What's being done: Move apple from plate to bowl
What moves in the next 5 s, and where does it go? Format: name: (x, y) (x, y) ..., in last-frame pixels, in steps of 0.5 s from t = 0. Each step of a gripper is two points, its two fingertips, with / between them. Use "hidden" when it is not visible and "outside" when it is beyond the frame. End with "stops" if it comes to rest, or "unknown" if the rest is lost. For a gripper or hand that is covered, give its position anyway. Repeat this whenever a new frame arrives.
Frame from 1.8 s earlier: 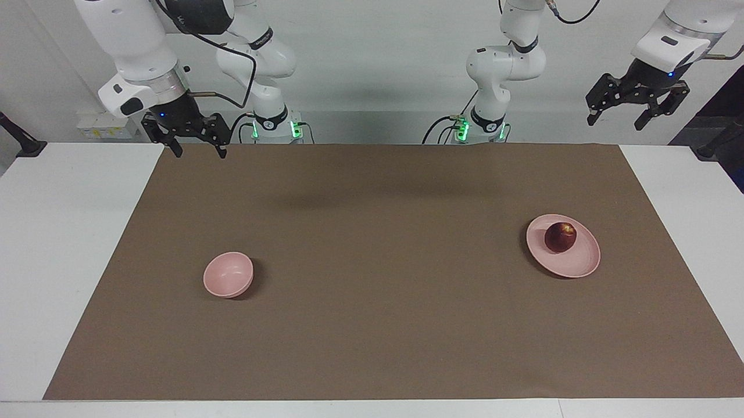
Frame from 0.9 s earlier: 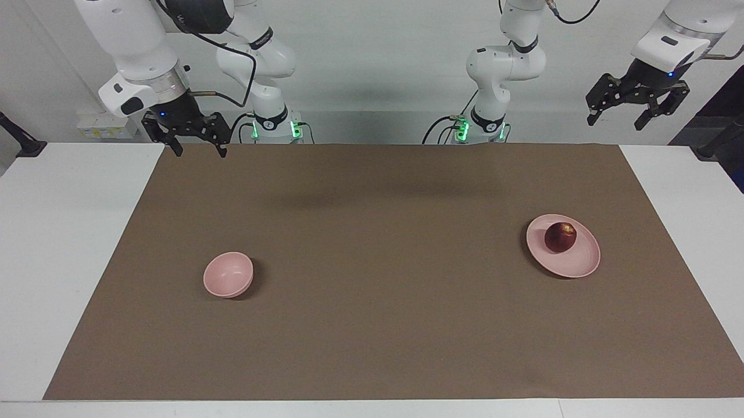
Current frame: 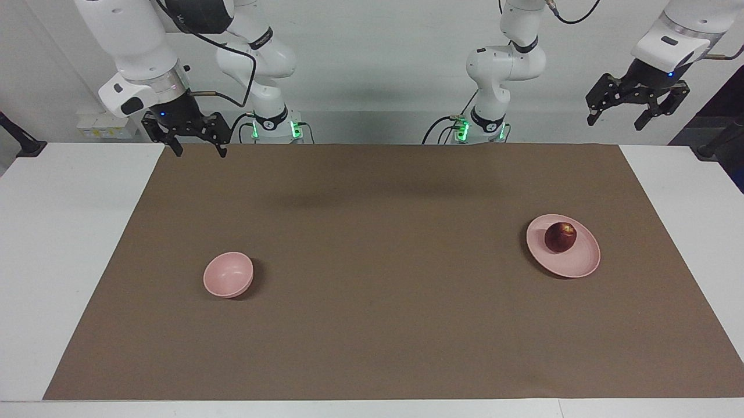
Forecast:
left gripper: (179, 156)/(223, 157) (179, 156)/(223, 157) (179, 156)/(223, 157) (180, 156)/(224, 157) (181, 156)/(225, 157) (181, 156)/(226, 157) (179, 156)/(223, 157) (180, 156)/(224, 157) (190, 160)/(233, 161) (235, 179)/(273, 183) (287, 188)/(316, 193)
right gripper: (589, 124)/(638, 129) (589, 124)/(638, 129) (589, 124)/(638, 129) (589, 124)/(638, 129) (591, 124)/(639, 129) (579, 159)/(624, 163) (564, 191)/(605, 195) (554, 212)/(591, 216) (544, 234)/(579, 238) (546, 237)/(576, 242) (551, 238)/(582, 243)

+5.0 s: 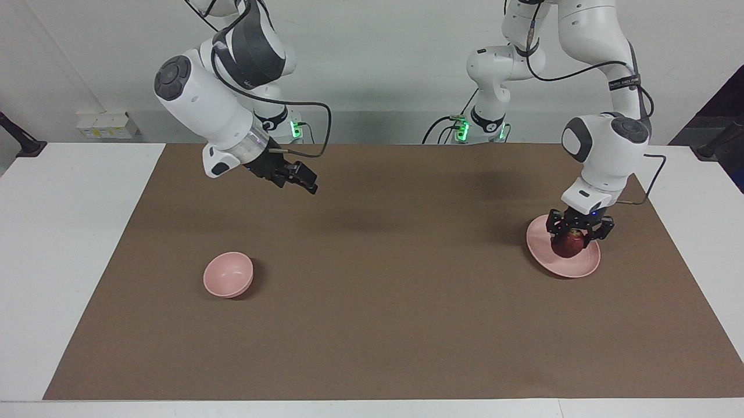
dark red apple: (567, 242) (532, 224) (481, 218) (416, 210) (386, 201) (379, 195) (373, 192) (368, 189) stops
left gripper: (282, 187)/(314, 193) (338, 196)/(343, 199) (349, 203)/(354, 202) (355, 185)/(361, 201) (342, 178)/(345, 204) (338, 179)/(340, 207) (350, 181)/(351, 208) (354, 180)/(355, 209) (356, 179)/(358, 208) (359, 175)/(363, 206) (361, 174)/(367, 204)
right gripper: (553, 239)/(585, 245) (520, 219)/(552, 226) (469, 213)/(499, 220) (404, 204)/(435, 211) (376, 194)/(406, 202) (367, 188)/(399, 196) (361, 184)/(393, 193) (356, 182)/(386, 191) (354, 180)/(384, 190) stops

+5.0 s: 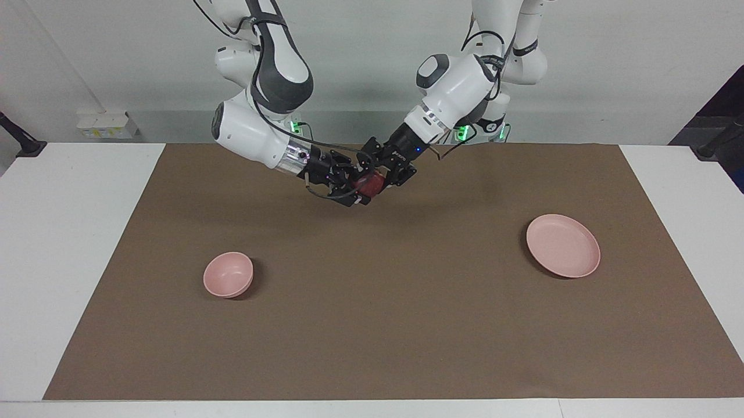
dark red apple: (369, 183) (359, 187) (349, 191) (318, 210) (302, 217) (228, 249) (223, 267) (223, 277) (228, 272) stops
left gripper: (362, 173)/(367, 203) (354, 179)/(358, 207) (346, 185)/(348, 212) (321, 209)/(318, 230) (303, 217)/(304, 235) (217, 251)/(239, 262) (210, 263)/(233, 272) (201, 262)/(229, 270) (180, 224)/(219, 233) (164, 172)/(209, 178) (165, 153)/(210, 158)
right gripper: (355, 175)/(384, 187) (358, 175)/(387, 189) (361, 176)/(390, 192) (414, 190)/(445, 200) (432, 194)/(466, 203) (534, 184)/(576, 190) (552, 171)/(597, 175) (567, 158)/(614, 162) (577, 145)/(623, 149) stops

